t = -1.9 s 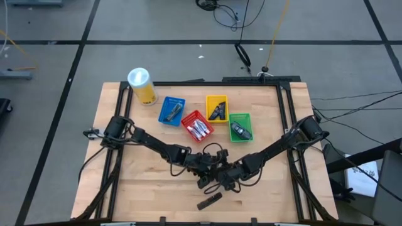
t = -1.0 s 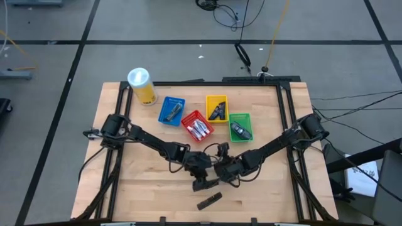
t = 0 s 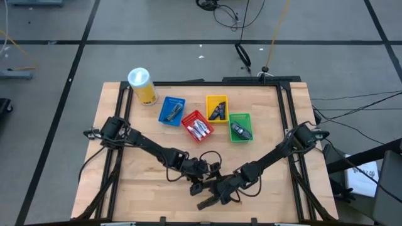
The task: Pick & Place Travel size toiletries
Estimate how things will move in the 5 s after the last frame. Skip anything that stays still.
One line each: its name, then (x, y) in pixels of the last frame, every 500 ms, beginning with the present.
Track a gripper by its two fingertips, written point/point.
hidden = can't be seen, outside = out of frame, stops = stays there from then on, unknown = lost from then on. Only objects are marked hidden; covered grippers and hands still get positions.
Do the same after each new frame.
robot's left gripper: (202, 177)/(204, 186) (208, 180)/(209, 188) (204, 183)/(205, 191) (195, 181)/(197, 190) (208, 173)/(210, 182) (195, 169)/(200, 178) (205, 177)/(209, 185) (204, 178)/(207, 186) (199, 179)/(203, 188) (204, 178)/(207, 187) (205, 180)/(207, 189)
robot's right gripper: (207, 190)/(204, 180) (208, 185)/(206, 174) (208, 181)/(206, 171) (207, 179)/(206, 169) stops

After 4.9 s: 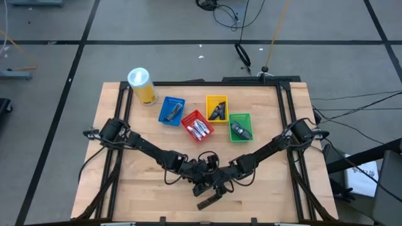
black folding comb: hidden hidden (206, 175) (202, 169) (198, 163) (193, 158) (195, 157) (195, 157) (193, 155) (187, 150) (168, 134)
robot's left gripper: (205, 180)/(208, 189) (205, 181)/(207, 190) (202, 178)/(204, 187) (191, 150)/(194, 161) (186, 149)/(189, 160) (189, 149)/(192, 160) (192, 151)/(194, 162) (192, 149)/(194, 160) (193, 154)/(193, 156) (188, 148)/(188, 148) (169, 129)/(169, 129)
robot's right gripper: (205, 177)/(203, 167) (206, 177)/(205, 173) (206, 176)/(206, 176) (201, 170)/(201, 170) (194, 156)/(194, 156) (192, 155)/(192, 155) (192, 155)/(192, 155) (192, 155)/(192, 155) (192, 155)/(192, 155) (193, 156)/(193, 152) (202, 153)/(203, 142)

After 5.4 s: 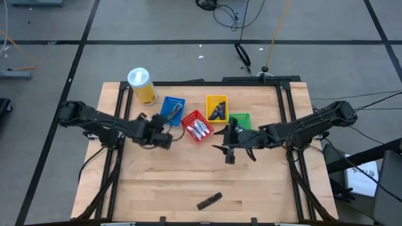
black folding comb: (167, 119) (175, 110) (175, 110) hidden (173, 110) stops
black folding comb: (209, 201) (209, 201) (209, 201) (209, 201) (209, 201) (209, 199) (205, 189) (201, 178) stops
robot's left gripper: (160, 122)/(160, 122) (168, 116)/(168, 116) (170, 114)/(171, 115) (175, 111)/(181, 118) (185, 128)/(188, 138) (189, 145)/(190, 158) (193, 150)/(194, 162) (189, 149)/(192, 159) (191, 169)/(194, 177) (197, 169)/(202, 175) (201, 172)/(204, 179)
robot's right gripper: (212, 145)/(213, 135) (215, 146)/(216, 136) (214, 146)/(216, 135) (216, 152)/(216, 141) (212, 190)/(209, 179) (210, 206)/(207, 196) (209, 189)/(208, 180) (204, 174)/(203, 165) (202, 169)/(201, 160) (205, 179)/(202, 170) (203, 177)/(201, 168)

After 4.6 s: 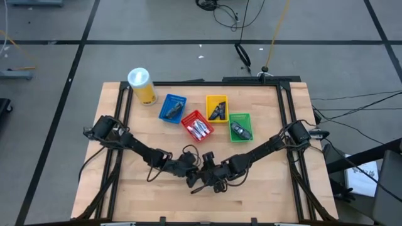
black folding comb: (200, 175) (199, 179) (199, 180) (200, 180) (199, 180) (199, 180) (199, 180) (199, 180) (195, 179) (185, 174) (179, 166)
robot's left gripper: (200, 169)/(204, 176) (200, 173)/(202, 180) (200, 175)/(203, 182) (198, 174)/(200, 181) (197, 187)/(199, 194) (195, 187)/(198, 194) (198, 185)/(200, 192) (198, 187)/(200, 195) (191, 191)/(193, 198) (179, 181)/(182, 187) (175, 167)/(178, 171)
robot's right gripper: (205, 179)/(202, 171) (203, 177)/(201, 168) (203, 177)/(200, 169) (203, 178)/(200, 169) (203, 178)/(200, 169) (204, 180)/(201, 172) (208, 180)/(205, 171) (206, 178)/(202, 169) (205, 178)/(202, 169) (206, 178)/(203, 169) (198, 172)/(196, 163)

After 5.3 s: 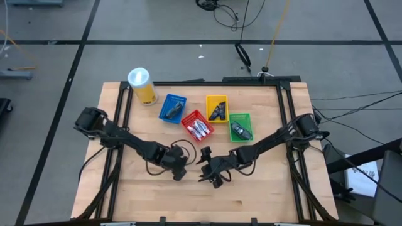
black folding comb: (181, 163) (192, 171) (195, 174) (196, 176) (197, 178) (198, 179) (198, 179) (199, 181) (199, 183) (200, 184) (200, 179)
robot's left gripper: (176, 164)/(181, 169) (194, 171)/(197, 176) (195, 168)/(198, 173) (197, 169)/(199, 174) (202, 180)/(203, 185) (202, 181)/(203, 187) (193, 177)/(195, 182) (198, 180)/(200, 186) (197, 185)/(198, 190) (199, 186)/(198, 192) (202, 187)/(201, 193)
robot's right gripper: (198, 176)/(194, 165) (200, 176)/(197, 165) (203, 185)/(201, 174) (203, 183)/(202, 172) (202, 181)/(201, 170) (203, 179)/(201, 169) (203, 179)/(202, 169) (203, 178)/(201, 168) (202, 180)/(200, 170) (202, 183)/(199, 173) (203, 180)/(202, 174)

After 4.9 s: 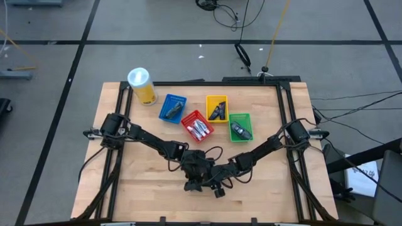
black folding comb: (201, 181) (197, 173) (194, 166) (195, 163) (194, 158) (182, 140) (171, 123) (171, 115) (174, 109) stops
robot's left gripper: (202, 187)/(201, 193) (201, 185)/(200, 191) (194, 168)/(194, 175) (195, 158)/(195, 165) (194, 154)/(195, 161) (194, 153)/(194, 153) (177, 130)/(177, 130) (169, 114)/(169, 114) (170, 111)/(170, 112) (170, 109)/(176, 113) (162, 109)/(165, 119)
robot's right gripper: (203, 181)/(202, 174) (202, 178)/(202, 178) (202, 166)/(202, 166) (200, 162)/(200, 162) (197, 160)/(197, 160) (198, 161)/(198, 158) (200, 165)/(200, 153) (201, 161)/(202, 149) (202, 161)/(202, 149) (201, 161)/(202, 149) (223, 154)/(222, 141)

